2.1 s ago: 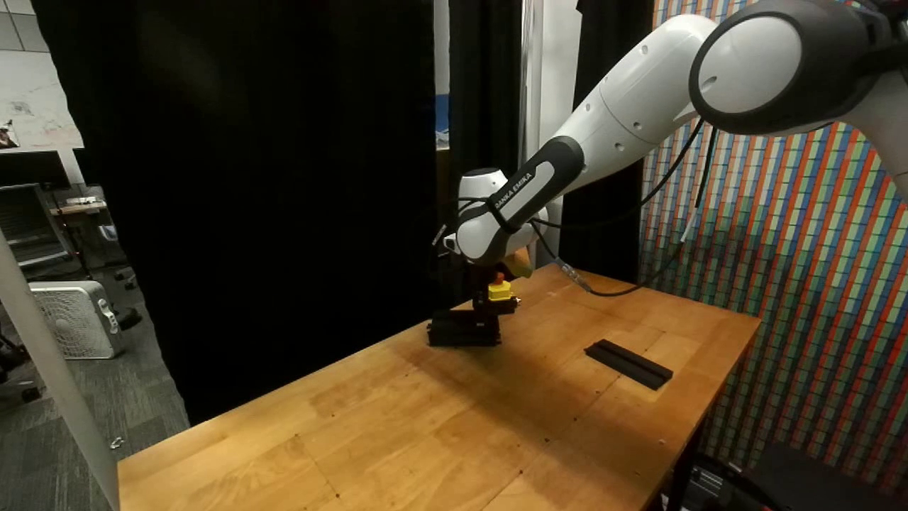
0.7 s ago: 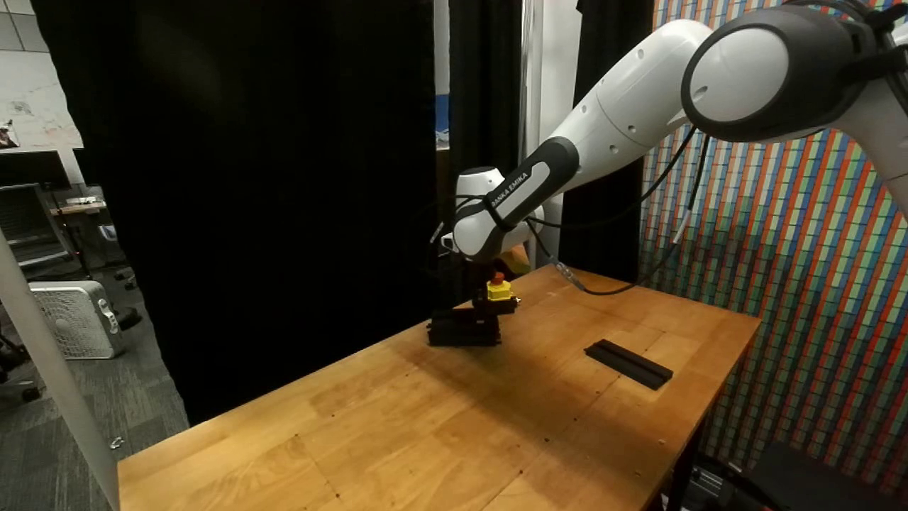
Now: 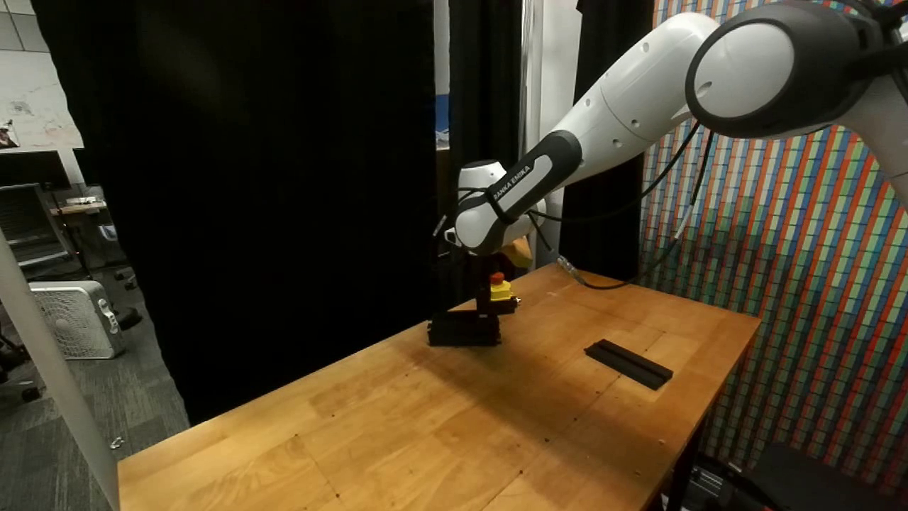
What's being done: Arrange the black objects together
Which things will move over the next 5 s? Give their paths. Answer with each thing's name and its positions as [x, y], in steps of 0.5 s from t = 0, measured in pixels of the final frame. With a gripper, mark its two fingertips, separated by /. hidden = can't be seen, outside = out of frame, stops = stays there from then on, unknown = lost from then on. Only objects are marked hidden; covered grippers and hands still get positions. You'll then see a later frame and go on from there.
long black rail: [629, 363] [629, 363] [629, 363] [629, 363] [629, 363] [629, 363] [629, 363] [628, 362] [627, 359] [626, 355] [610, 336]
gripper: [484, 302]/[485, 324] [500, 276]/[496, 297] [553, 279]/[538, 297] [598, 314]/[572, 329] [632, 344]/[602, 359] [643, 351]/[614, 366] [648, 352]/[621, 368] [653, 356]/[627, 372] [657, 361]/[632, 378] [652, 362]/[634, 374] [637, 341]/[621, 354]

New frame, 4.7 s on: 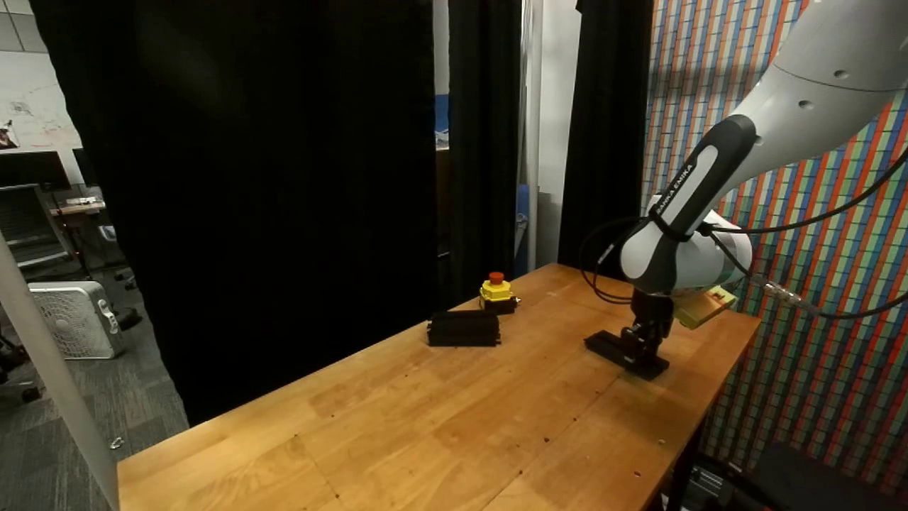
long black rail: [626, 353] [596, 322] [559, 304] [530, 297] [508, 303] [490, 308] [477, 311] [469, 312] stops
gripper: [649, 358]/[632, 370] [619, 324]/[606, 337] [575, 302]/[569, 316] [547, 293]/[548, 308] [521, 298]/[526, 313] [503, 304]/[509, 318] [488, 307]/[494, 322] [480, 306]/[486, 320] stops

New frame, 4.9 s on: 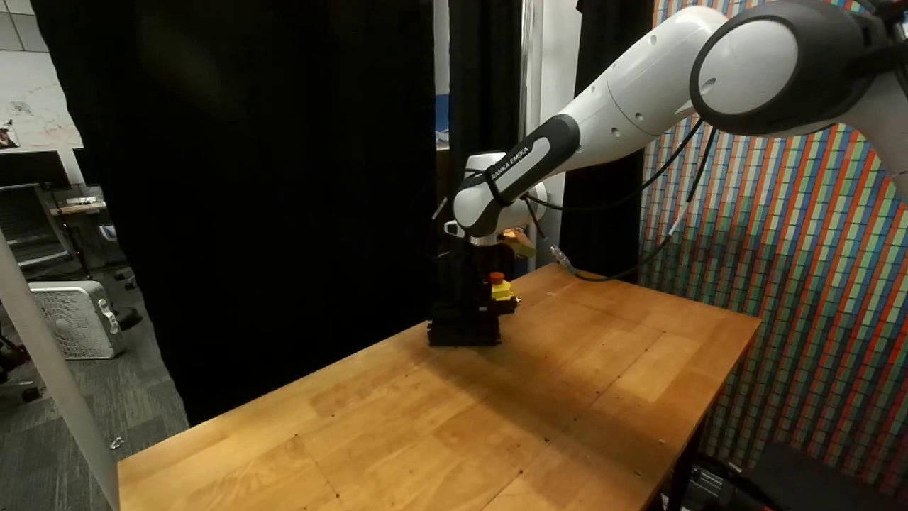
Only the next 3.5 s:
gripper: [479, 304]/[483, 318] [481, 308]/[483, 322] [481, 309]/[483, 323] [481, 305]/[482, 322] [481, 301]/[481, 319] [491, 280]/[480, 297] [549, 275]/[524, 291] [641, 275]/[599, 285]

